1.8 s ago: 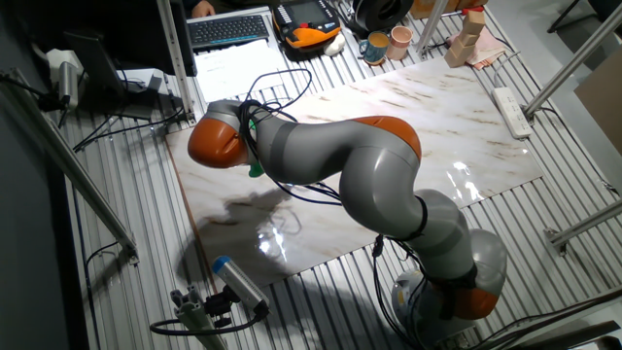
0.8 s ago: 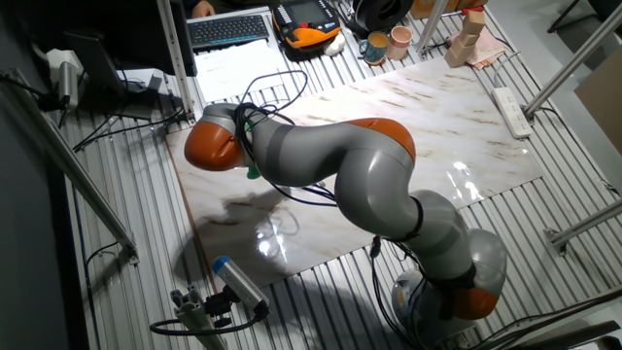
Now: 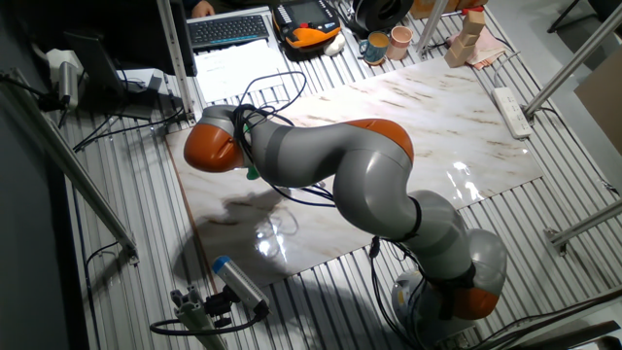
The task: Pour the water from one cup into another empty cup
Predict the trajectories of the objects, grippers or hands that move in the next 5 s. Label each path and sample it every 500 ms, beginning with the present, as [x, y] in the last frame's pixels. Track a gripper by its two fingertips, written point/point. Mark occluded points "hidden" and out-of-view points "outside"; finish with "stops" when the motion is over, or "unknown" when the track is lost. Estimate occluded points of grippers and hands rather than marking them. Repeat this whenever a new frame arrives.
gripper: [292, 158]/[295, 156] [292, 157]/[295, 156] [292, 157]/[295, 156] [293, 157]/[295, 155] [294, 156]/[295, 156] [294, 156]/[295, 155] [294, 154]/[295, 154] [296, 153]/[297, 153] [298, 148]/[299, 147] [300, 147]/[301, 147] [304, 144]/[305, 144]

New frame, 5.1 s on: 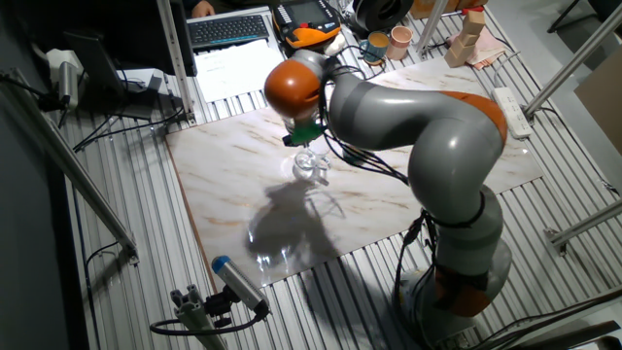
clear glass mug: [311, 156] [315, 155] [318, 153] [322, 151] [324, 149] [325, 149] [327, 148] [329, 148] stops
gripper: [304, 144]/[305, 144] [307, 144]/[308, 144] [312, 141]/[313, 141] [317, 139]/[318, 138] [321, 136]/[322, 136] [322, 137]/[324, 136] [324, 135]/[325, 135] [328, 133]/[329, 133] [330, 134]/[331, 134] stops

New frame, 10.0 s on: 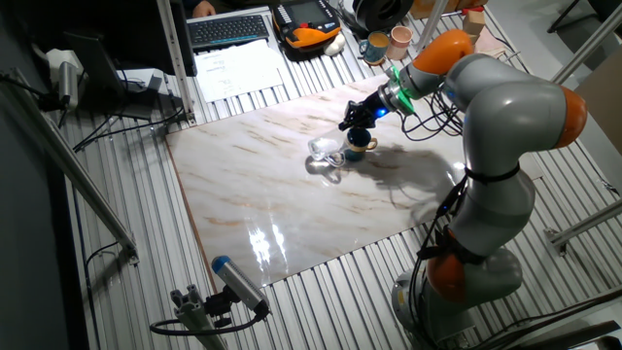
clear glass mug: [328, 145] [329, 144] [329, 144] [329, 144] [328, 142] [328, 139] [328, 137] [328, 135] stops
gripper: [338, 128]/[339, 128] [340, 126]/[341, 127] [341, 126]/[341, 127] [341, 126]/[342, 126] [340, 124]/[341, 125] [341, 122]/[341, 123] [341, 121]/[342, 122] [342, 118]/[342, 119] stops

